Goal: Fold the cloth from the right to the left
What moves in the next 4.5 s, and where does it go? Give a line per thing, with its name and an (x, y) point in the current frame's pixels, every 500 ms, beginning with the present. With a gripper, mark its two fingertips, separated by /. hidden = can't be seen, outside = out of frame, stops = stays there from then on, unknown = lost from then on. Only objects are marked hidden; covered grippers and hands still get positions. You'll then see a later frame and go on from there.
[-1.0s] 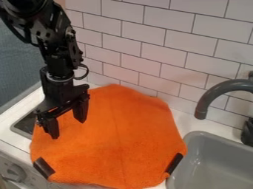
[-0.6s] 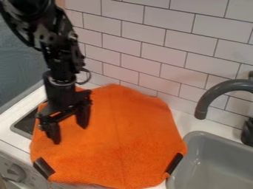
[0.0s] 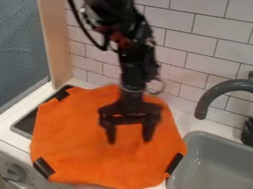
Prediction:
orange cloth: (108, 137) (108, 137) (108, 137) (108, 138) (110, 138) (109, 139) (104, 139) (100, 137) (93, 134) (90, 133)
black robot gripper: (112, 143)/(147, 141) (136, 152)/(172, 156) (150, 160)/(185, 167) (159, 167)/(185, 172) (167, 170)/(182, 174) (168, 169)/(179, 172) (160, 159)/(169, 161) (142, 143)/(151, 145) (117, 124)/(126, 126) (104, 116)/(112, 119)

